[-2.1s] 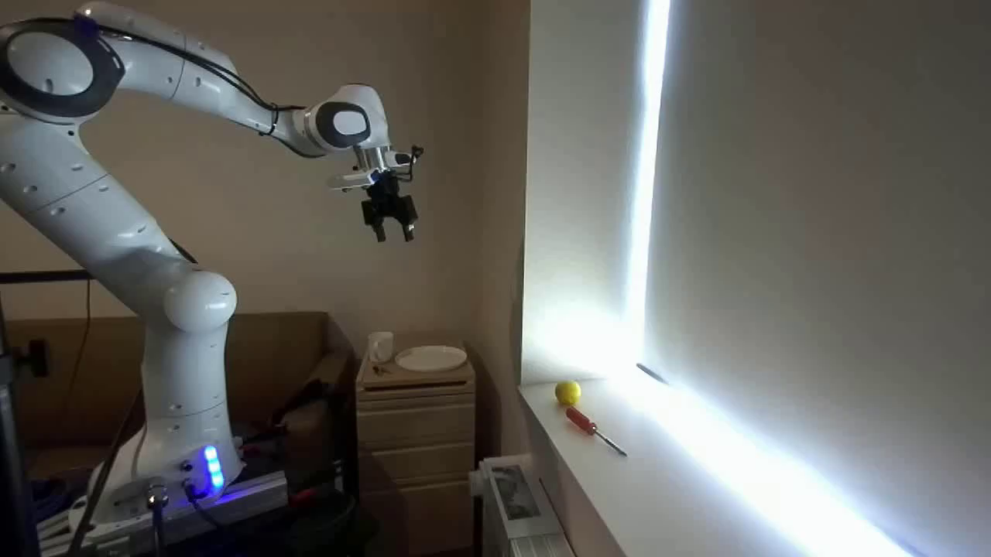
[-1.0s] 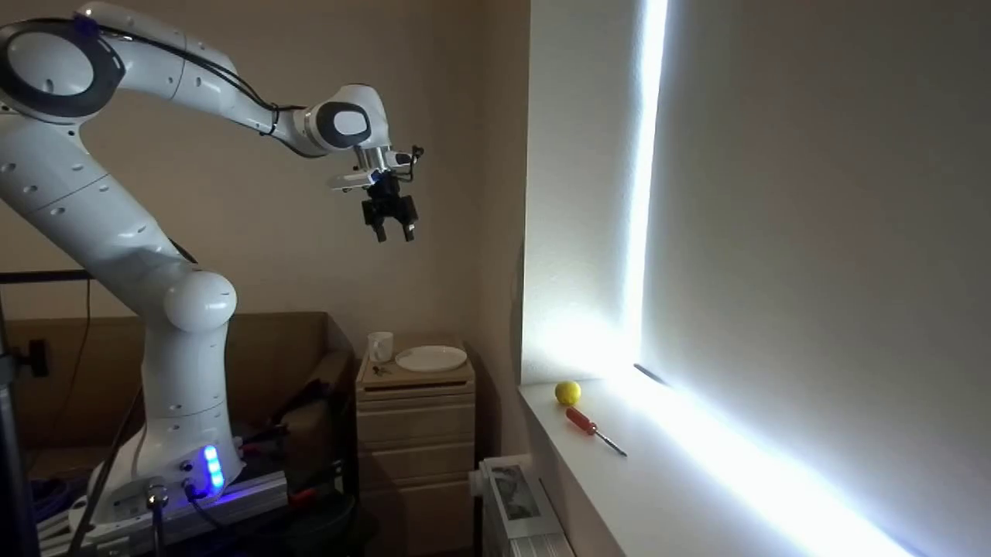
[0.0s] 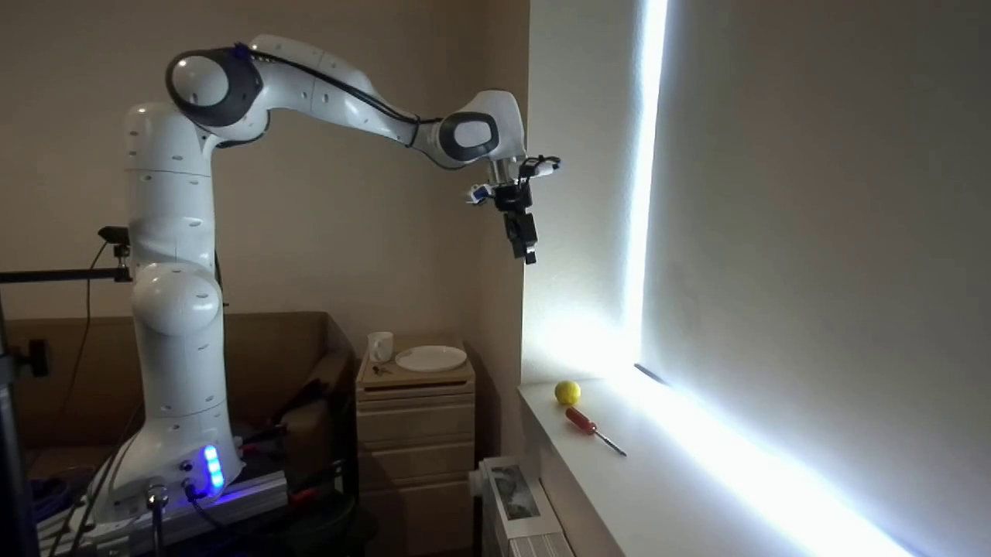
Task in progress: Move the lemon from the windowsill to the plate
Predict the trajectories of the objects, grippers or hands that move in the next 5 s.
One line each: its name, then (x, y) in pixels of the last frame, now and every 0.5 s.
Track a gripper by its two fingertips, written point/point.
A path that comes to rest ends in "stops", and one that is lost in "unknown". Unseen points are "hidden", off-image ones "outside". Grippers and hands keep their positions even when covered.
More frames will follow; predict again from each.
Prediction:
yellow lemon: (568, 393) (568, 393) (568, 393) (568, 393) (568, 393) (568, 393) (568, 393) (568, 393) (570, 393) (572, 385) (564, 364)
gripper: (532, 262)/(520, 257) (539, 269)/(530, 264) (533, 319)/(540, 311) (527, 327)/(538, 320) (533, 358)/(554, 351) (548, 373)/(577, 368) (548, 377)/(577, 372) (557, 396)/(586, 387) (561, 407)/(581, 402) (564, 404)/(584, 400) (569, 369)/(587, 367)

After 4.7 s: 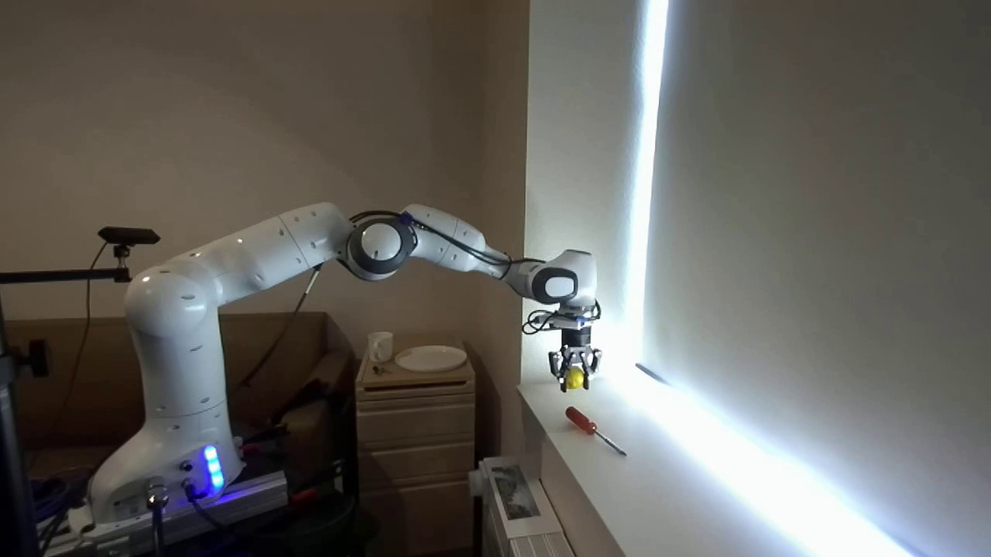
yellow lemon: (573, 378) (557, 352) (542, 328) (531, 319) (493, 339) (458, 340) (434, 335) (405, 328) (395, 320) (403, 331) (412, 336)
gripper: (566, 392)/(585, 389) (566, 356)/(581, 354) (548, 342)/(556, 341) (541, 330)/(547, 328) (505, 353)/(504, 353) (463, 340)/(457, 343) (459, 344)/(453, 346) (411, 333)/(405, 332) (408, 326)/(403, 323) (414, 340)/(415, 336) (417, 344)/(422, 339)

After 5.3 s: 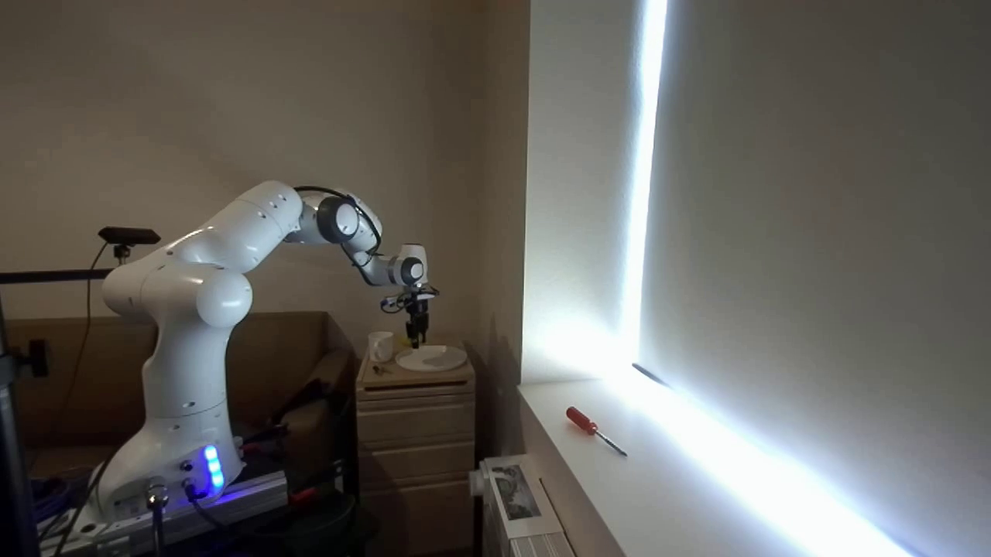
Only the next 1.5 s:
yellow lemon: (412, 340) (424, 350) stops

